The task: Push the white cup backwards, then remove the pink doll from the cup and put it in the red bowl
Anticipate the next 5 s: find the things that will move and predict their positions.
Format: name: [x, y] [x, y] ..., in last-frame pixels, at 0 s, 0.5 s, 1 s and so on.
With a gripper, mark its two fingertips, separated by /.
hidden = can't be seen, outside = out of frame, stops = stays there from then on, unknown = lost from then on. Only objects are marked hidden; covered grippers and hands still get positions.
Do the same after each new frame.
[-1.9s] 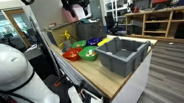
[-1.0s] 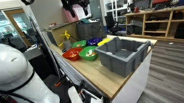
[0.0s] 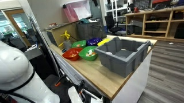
gripper: [109, 3]/[98, 6] [116, 17]/[107, 18] [118, 27]/[110, 28] [128, 23]/[117, 25] [132, 32]/[121, 33] [133, 35]/[123, 36] [133, 35]/[123, 36] [132, 41]/[122, 41] [128, 50]/[119, 49] [123, 51]/[115, 50] [118, 52]/[110, 51]

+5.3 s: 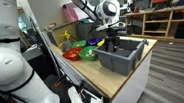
white cup: [110, 58] [110, 58] [110, 58] [110, 58] [110, 58] [110, 58] [109, 57] [111, 55] [115, 53] [119, 51] [120, 50]
gripper: [115, 52]/[107, 51] [115, 52]/[107, 51] [116, 56]/[108, 55] [114, 56]/[107, 55] [112, 57]/[109, 56] [111, 57]/[110, 57] [109, 54]/[109, 54] [109, 53]/[109, 53] [120, 50]/[119, 50] [123, 49]/[123, 49] [124, 47]/[123, 47]

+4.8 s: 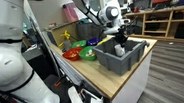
pink doll: hidden hidden [121, 49] [121, 49] [121, 49] [121, 48] [118, 43] [115, 37] hidden [98, 33] [95, 37]
gripper: [123, 47]/[123, 47] [126, 47]/[123, 47] [126, 45]/[119, 45] [123, 46]/[120, 45] [122, 45]/[122, 45] [121, 45]/[121, 45] [120, 38]/[120, 38] [114, 31]/[114, 31] [104, 27]/[104, 27] [99, 26]/[99, 27] [95, 32]/[95, 32]

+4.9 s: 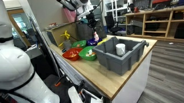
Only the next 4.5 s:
pink doll: [96, 37] [89, 40] [80, 37] [77, 38] [74, 40] [70, 43] [70, 47] [72, 53] stops
gripper: [95, 31]/[95, 31] [88, 34]/[88, 34] [79, 31]/[79, 31] [76, 30]/[76, 30] [67, 37]/[67, 37] [66, 38]/[66, 38] [67, 38]/[66, 38] [67, 34]/[62, 35] [72, 25]/[64, 28] [83, 19]/[75, 23]

